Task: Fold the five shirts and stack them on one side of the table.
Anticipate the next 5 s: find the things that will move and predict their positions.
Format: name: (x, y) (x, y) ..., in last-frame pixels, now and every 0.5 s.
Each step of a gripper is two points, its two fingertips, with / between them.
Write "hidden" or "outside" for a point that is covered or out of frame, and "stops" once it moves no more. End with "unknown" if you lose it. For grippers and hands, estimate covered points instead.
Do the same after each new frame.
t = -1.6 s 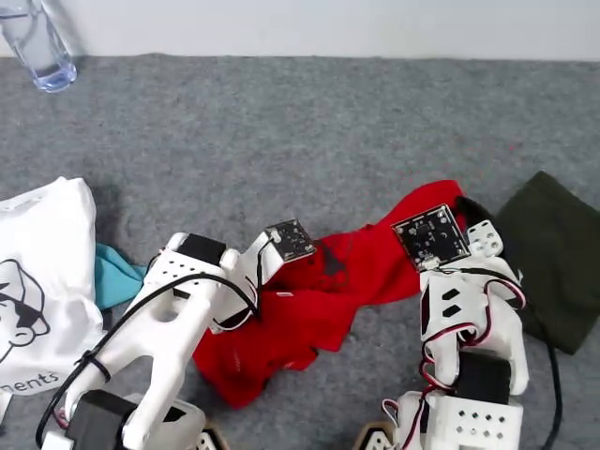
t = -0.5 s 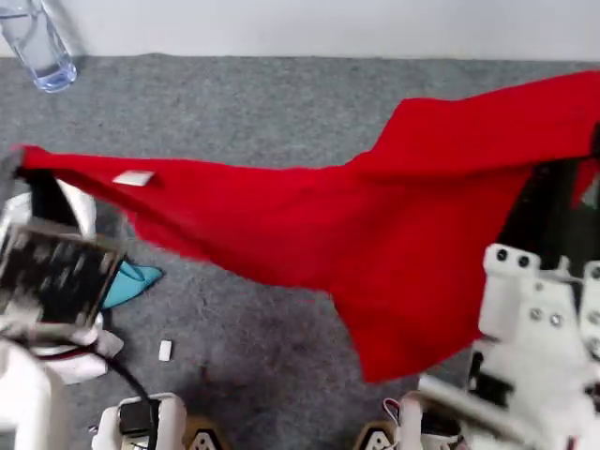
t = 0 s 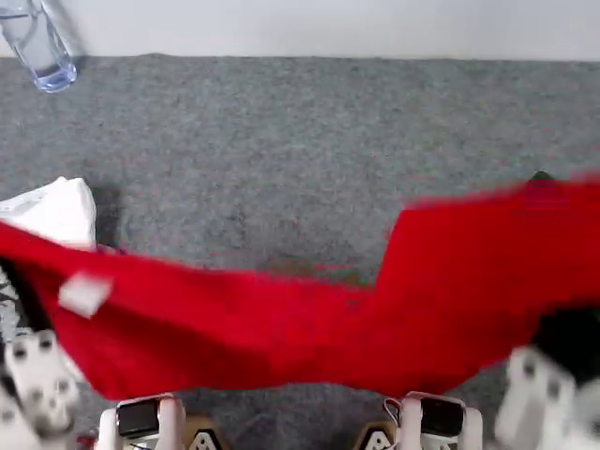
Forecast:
red shirt: (342, 305) (326, 294) (310, 283) (297, 264) (292, 234) (291, 217) (293, 248) (293, 275) (298, 259) (298, 227) (289, 215)
left gripper: (0, 253)/(4, 260) (46, 218)/(50, 224) (92, 182)/(97, 188) (133, 142)/(139, 147) (161, 98)/(167, 102) (159, 86)/(165, 89) (167, 147)/(173, 151) (159, 204)/(164, 208) (149, 184)/(155, 187) (147, 116)/(152, 119) (149, 75)/(155, 79)
right gripper: (581, 302)/(595, 298) (528, 243)/(539, 239) (475, 185)/(483, 179) (440, 129)/(445, 123) (432, 80)/(437, 74) (430, 61)/(436, 56) (424, 126)/(431, 121) (420, 214)/(426, 210) (449, 172)/(456, 167) (474, 99)/(482, 94) (467, 100)/(475, 95)

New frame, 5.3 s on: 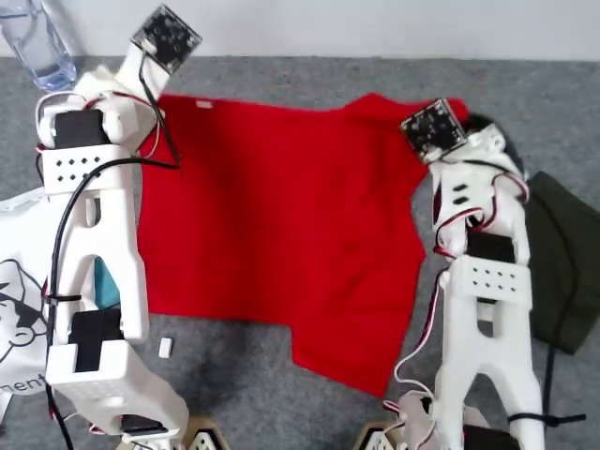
red shirt: (289, 225) (289, 244) (289, 264) (289, 276) stops
left gripper: (154, 98)/(159, 101) (148, 153)/(154, 156) (142, 208)/(148, 212) (142, 245)/(150, 250) (151, 257)/(164, 263) (159, 268)/(178, 277) (162, 282)/(178, 290) (153, 293)/(161, 297) (144, 276)/(162, 284) (188, 263)/(210, 278) (274, 267)/(292, 287)
right gripper: (462, 118)/(470, 113) (443, 191)/(451, 186) (424, 264)/(431, 259) (414, 307)/(424, 301) (417, 305)/(433, 296) (421, 304)/(442, 291) (423, 303)/(447, 288) (423, 303)/(447, 288) (434, 302)/(456, 288) (441, 309)/(465, 298) (442, 320)/(462, 314)

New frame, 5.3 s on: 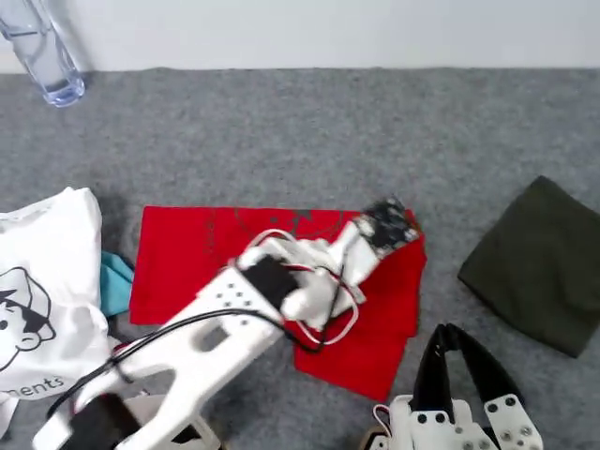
left gripper: (330, 278)/(344, 299) (359, 286)/(369, 305) (387, 294)/(395, 311) (389, 294)/(396, 312) (385, 296)/(390, 307) (385, 291)/(390, 301) (383, 280)/(391, 296) (382, 297)/(387, 306) (390, 297)/(394, 303) (381, 290)/(384, 296) (331, 271)/(339, 291)

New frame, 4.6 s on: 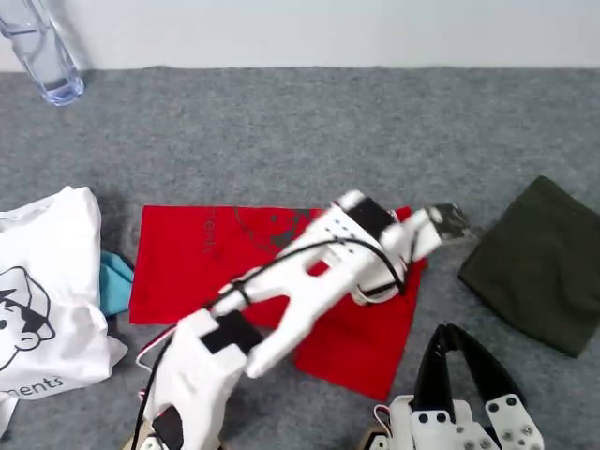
left gripper: (364, 280)/(369, 294) (322, 268)/(331, 291) (312, 263)/(326, 287) (317, 272)/(327, 297) (327, 282)/(334, 302) (330, 273)/(336, 283) (316, 253)/(324, 263) (316, 259)/(325, 273) (331, 271)/(342, 290) (356, 290)/(364, 308) (371, 295)/(378, 309)

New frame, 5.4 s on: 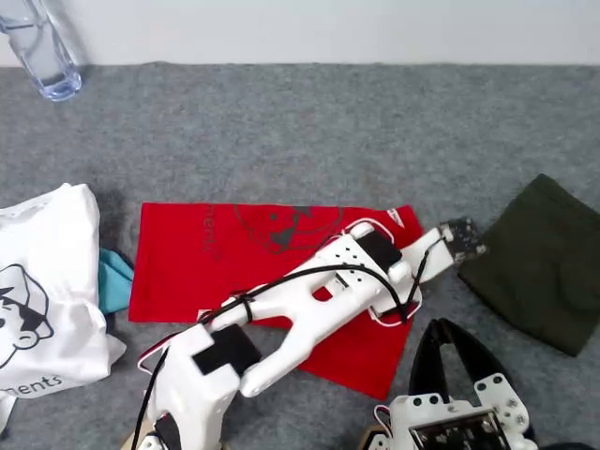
red shirt: (288, 278) (288, 279) (289, 279) (289, 279) (289, 279) (289, 279) (287, 275) (284, 267) stops
left gripper: (382, 301)/(388, 311) (371, 318)/(377, 333) (359, 335)/(366, 354) (350, 350)/(357, 372) (351, 358)/(356, 374) (351, 365)/(356, 377) (350, 342)/(354, 351) (348, 298)/(353, 305) (345, 281)/(359, 296) (344, 276)/(359, 295) (330, 324)/(340, 343)

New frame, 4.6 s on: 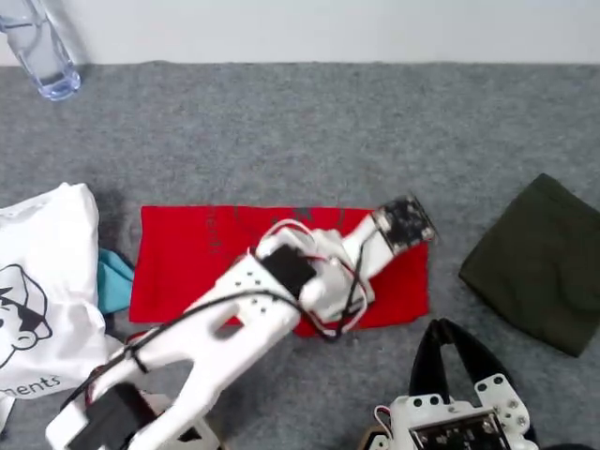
left gripper: (344, 276)/(359, 295) (326, 336)/(335, 354) (330, 314)/(337, 329) (333, 292)/(339, 303) (322, 282)/(329, 293) (311, 279)/(318, 292) (301, 302)/(308, 315) (291, 286)/(299, 296) (223, 244)/(241, 255) (153, 244)/(186, 250) (137, 253)/(174, 261)

